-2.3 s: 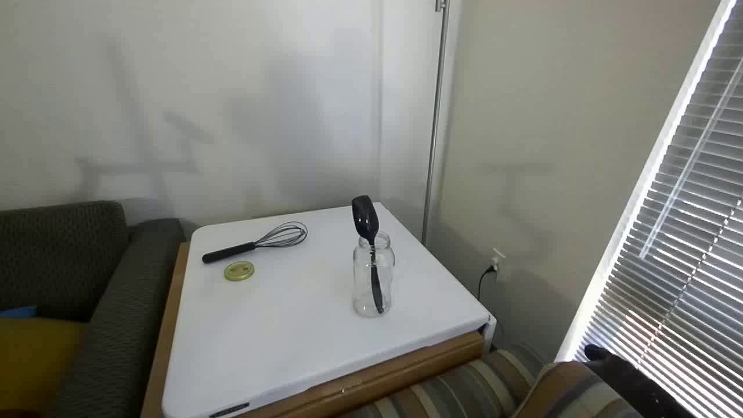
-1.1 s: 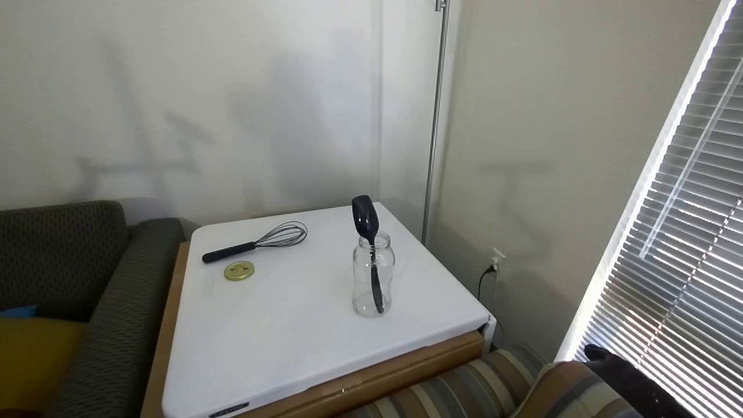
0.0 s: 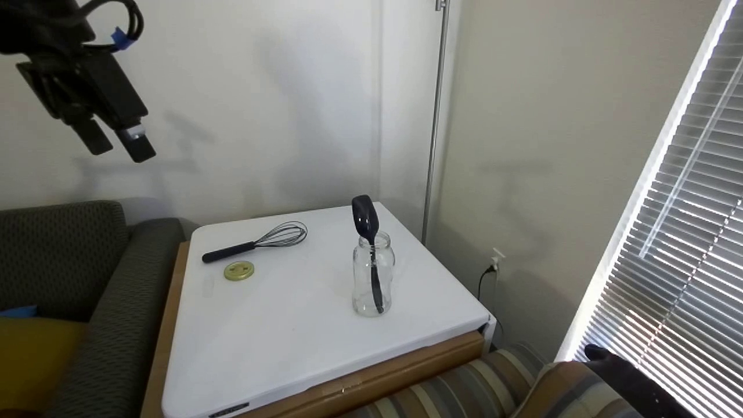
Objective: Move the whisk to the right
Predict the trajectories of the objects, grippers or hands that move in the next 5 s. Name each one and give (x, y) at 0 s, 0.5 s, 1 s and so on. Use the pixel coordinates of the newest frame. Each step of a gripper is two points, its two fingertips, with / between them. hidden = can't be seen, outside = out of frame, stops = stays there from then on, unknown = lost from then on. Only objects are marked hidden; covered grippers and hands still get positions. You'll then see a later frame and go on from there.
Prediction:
gripper: (149, 154)/(108, 149) (153, 159)/(119, 151) (182, 183)/(170, 165) (207, 184)/(200, 164) (214, 181)/(203, 163) (241, 186)/(226, 172) (233, 206)/(222, 192) (238, 220)/(228, 206) (228, 237)/(219, 222) (234, 259)/(225, 243) (245, 254)/(236, 238)

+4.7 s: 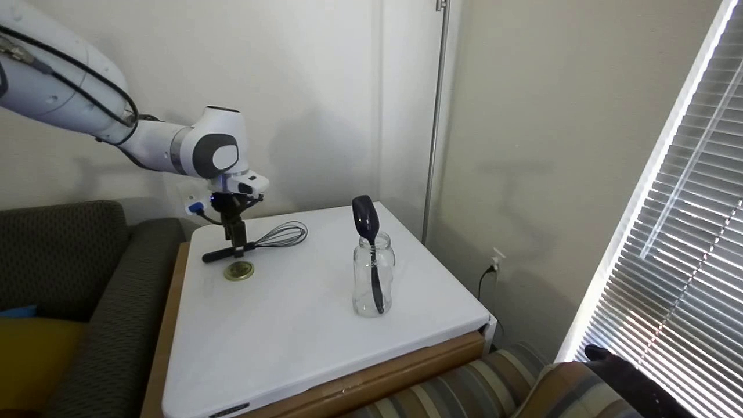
black-handled whisk: (257, 242) (256, 242) (255, 242) (258, 238) (266, 226) (277, 239) (292, 254) (302, 268) stops
gripper: (239, 255)/(231, 240) (245, 259)/(238, 246) (244, 254)/(241, 250) (249, 252)/(245, 249) (261, 239)/(256, 238) (271, 249)/(264, 250) (295, 263)/(286, 266) (302, 280)/(295, 282) (300, 288)/(293, 287) stops

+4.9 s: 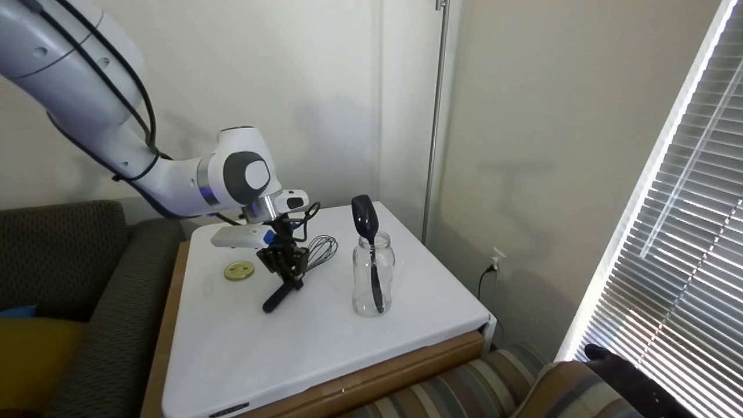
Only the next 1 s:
gripper: (299, 286)/(291, 285) (305, 284)/(282, 283) (273, 237)/(245, 239)

